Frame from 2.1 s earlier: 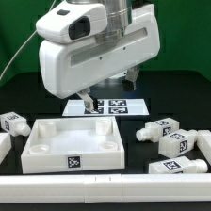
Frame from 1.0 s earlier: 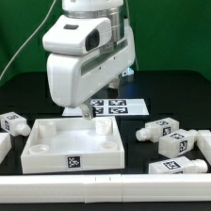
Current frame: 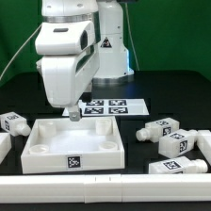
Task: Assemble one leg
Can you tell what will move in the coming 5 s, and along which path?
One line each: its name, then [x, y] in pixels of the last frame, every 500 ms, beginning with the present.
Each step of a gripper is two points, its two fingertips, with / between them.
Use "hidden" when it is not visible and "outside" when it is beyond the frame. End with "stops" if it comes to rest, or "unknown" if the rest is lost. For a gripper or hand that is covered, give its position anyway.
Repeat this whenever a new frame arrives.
white square tabletop: [74, 144] [74, 144] [74, 144] [74, 144] [73, 144] [73, 144] [85, 149] [100, 152] [113, 154] stops
white table leg with tags: [159, 130] [159, 130] [159, 130] [159, 130] [159, 130] [159, 130] [159, 130] [161, 130] [165, 129] stops
white table leg with tags: [177, 169] [177, 169] [177, 169] [177, 169] [177, 169] [177, 169] [177, 169] [182, 169] [189, 167] stops
gripper: [76, 118]/[85, 103] [74, 122]/[75, 107] [70, 124]/[70, 108] [67, 132]/[68, 114] [67, 127]/[67, 121] [67, 125]/[67, 123] [79, 128]/[79, 126] [92, 133]/[92, 132] [105, 134]/[106, 132] [107, 130]/[108, 122] [129, 121]/[136, 106]

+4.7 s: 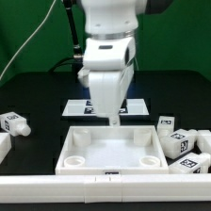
white table leg with tags: [165, 129] [165, 129] [165, 129] [165, 129] [165, 129] [165, 129] [165, 129] [165, 129] [164, 121] [165, 118] [168, 115]
gripper: [117, 123]/[122, 109] [128, 122]/[135, 107] [115, 116]/[134, 103] [119, 111]/[148, 104] [146, 107]/[180, 106] [159, 118]/[192, 120] [150, 122]/[183, 123] [158, 126]/[177, 126] [157, 118]/[171, 117] [155, 116]/[168, 114] [154, 116]/[160, 112]

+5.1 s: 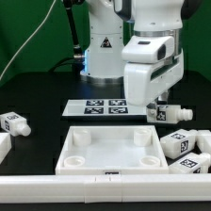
white table leg with tags: [168, 114] [161, 114] [153, 114] [152, 116] [151, 119] stops
gripper: [156, 115]/[161, 110] [154, 117]/[153, 112] [152, 117]/[143, 113] [157, 116]/[139, 110] [155, 101]/[139, 94] [149, 101]/[145, 94] [129, 103]/[148, 98] [126, 104]/[152, 99] [128, 105]/[161, 103] [129, 105]/[161, 104] [130, 105]/[157, 108]

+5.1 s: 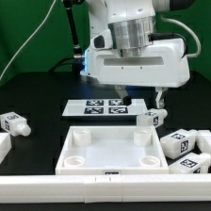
white table leg with tags: [151, 119] [151, 119] [151, 119] [151, 119] [151, 119] [149, 119] [148, 119] [151, 104] [150, 103] [155, 100] [164, 101]
gripper: [129, 105]/[156, 108] [121, 107]/[147, 110] [124, 106]/[150, 111] [125, 106]/[153, 110] [130, 113]/[157, 116] [130, 116]/[156, 121] [137, 117]/[149, 119] [141, 97]/[154, 97] [140, 99]/[153, 99] [146, 88]/[162, 86] [157, 88]/[174, 85]

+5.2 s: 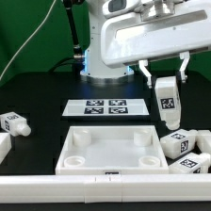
white table leg with tags: [168, 102] [167, 107] [150, 115] [155, 122] [153, 130] [150, 133] [150, 137] [151, 139] stops
gripper: [159, 87]/[177, 84] [161, 92]/[180, 90] [140, 96]/[160, 95] [145, 104]/[165, 103] [145, 111]/[165, 111] [138, 113]/[158, 113] [142, 121]/[161, 120] [142, 121]/[162, 121] [139, 103]/[184, 100] [142, 103]/[188, 97] [133, 95]/[179, 91]

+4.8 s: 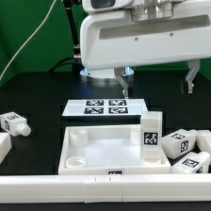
white table leg with tags: [151, 139] [151, 139] [151, 139] [151, 139] [147, 139] [145, 138] [145, 138] [145, 138] [146, 138] [148, 137] [150, 137]
gripper: [135, 95]/[181, 91] [132, 96]/[178, 93] [122, 110]/[169, 108] [129, 116]/[159, 115] [150, 116]/[150, 116] [150, 113]/[151, 113] [127, 115]/[169, 113] [122, 122]/[168, 121] [131, 123]/[160, 123] [137, 123]/[157, 123] [138, 123]/[157, 124]

